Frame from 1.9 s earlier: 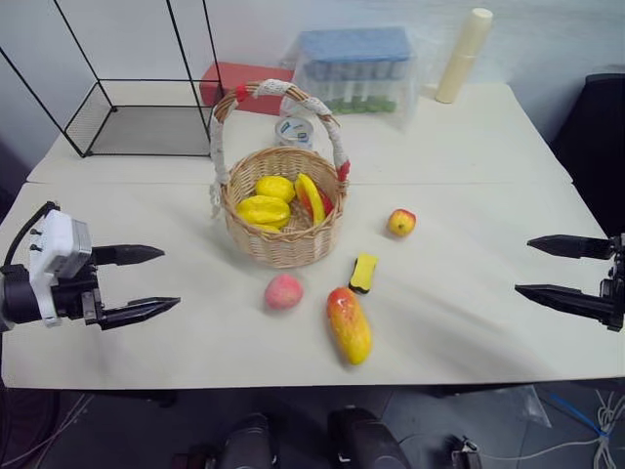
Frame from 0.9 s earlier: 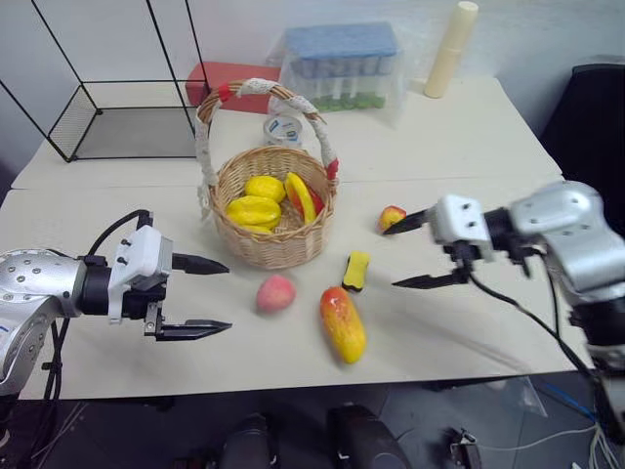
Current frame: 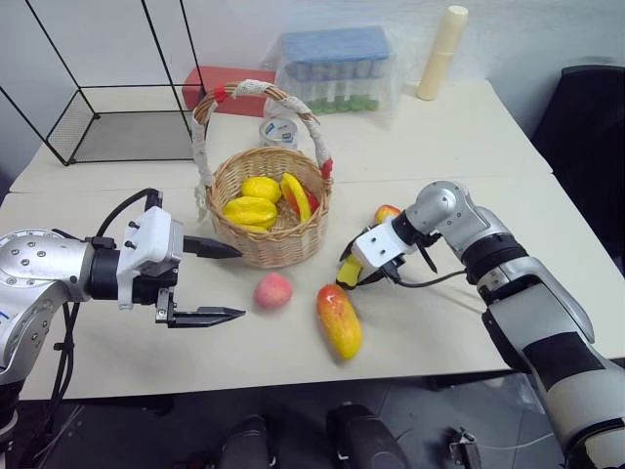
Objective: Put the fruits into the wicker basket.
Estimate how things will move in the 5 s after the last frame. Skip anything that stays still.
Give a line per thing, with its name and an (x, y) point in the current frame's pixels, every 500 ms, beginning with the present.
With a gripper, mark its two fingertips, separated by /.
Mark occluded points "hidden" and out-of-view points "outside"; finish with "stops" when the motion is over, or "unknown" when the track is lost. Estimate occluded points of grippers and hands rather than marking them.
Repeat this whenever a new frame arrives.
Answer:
yellow and black sponge: (353, 268) (433, 272) (514, 302) (520, 308) (520, 308) (520, 308) (520, 308) hidden (520, 308) hidden hidden
pink peach: (272, 291) (289, 289) (281, 290) (287, 290) (289, 288) (294, 264) (298, 240) (302, 221) (303, 221) (296, 220) (294, 220)
long red-yellow mango: (339, 321) (353, 320) (346, 320) (352, 322) (353, 322) (353, 322) (353, 322) (353, 322) (353, 322) (347, 287) (302, 195)
small red-yellow apple: (388, 218) (407, 223) (397, 220) (406, 222) (408, 222) (408, 222) (408, 222) (408, 222) (408, 222) (401, 219) (399, 218)
wicker basket with handle: (269, 195) (290, 193) (279, 194) (288, 193) (290, 193) (290, 193) (290, 193) (290, 192) (290, 192) (282, 192) (279, 191)
left gripper: (243, 254)/(246, 312) (274, 248)/(277, 307) (296, 251)/(293, 308) (270, 275)/(274, 321) (277, 271)/(294, 305) (278, 236)/(296, 271) (278, 201)/(299, 236) (279, 194)/(292, 238) (274, 237)/(268, 291) (249, 221)/(253, 266) (236, 207)/(248, 249)
right gripper: (339, 261)/(353, 285) (430, 265)/(424, 280) (527, 280)/(487, 304) (458, 254)/(451, 310) (436, 255)/(432, 317) (435, 250)/(425, 307) (434, 245)/(419, 297) (422, 256)/(403, 301) (374, 300)/(354, 338) (360, 283)/(341, 313) (316, 194)/(297, 222)

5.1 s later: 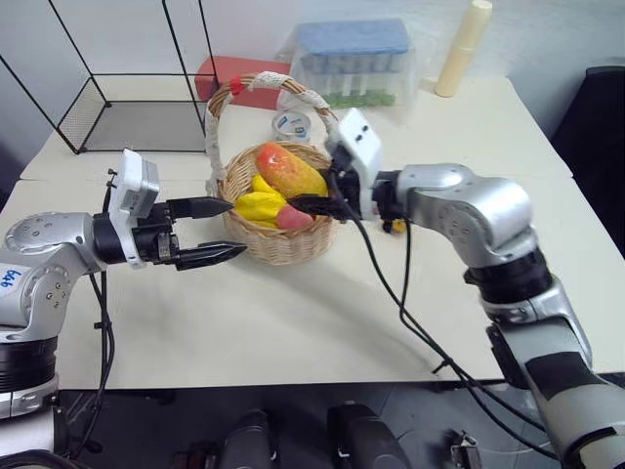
long red-yellow mango: (291, 174) (276, 192) (261, 210) (258, 210) (257, 210) (258, 210) (257, 211) (255, 211) (258, 210) (253, 210) (251, 209)
small red-yellow apple: (399, 218) (399, 218) (398, 218) (392, 215) (386, 213) (385, 212) (386, 212) (359, 212) (290, 189) (304, 204) (301, 202)
left gripper: (234, 205)/(247, 246) (270, 207)/(278, 252) (305, 208)/(310, 258) (285, 201)/(293, 249) (256, 198)/(269, 241) (249, 193)/(265, 237) (268, 191)/(279, 239) (255, 186)/(268, 234) (242, 185)/(256, 231) (244, 178)/(260, 224) (254, 172)/(269, 219)
right gripper: (305, 174)/(286, 201) (373, 197)/(347, 221) (440, 221)/(407, 240) (414, 217)/(390, 231) (394, 216)/(381, 222) (387, 205)/(374, 216) (385, 200)/(360, 215) (359, 199)/(340, 218) (288, 172)/(266, 196) (348, 157)/(316, 183) (339, 150)/(313, 160)

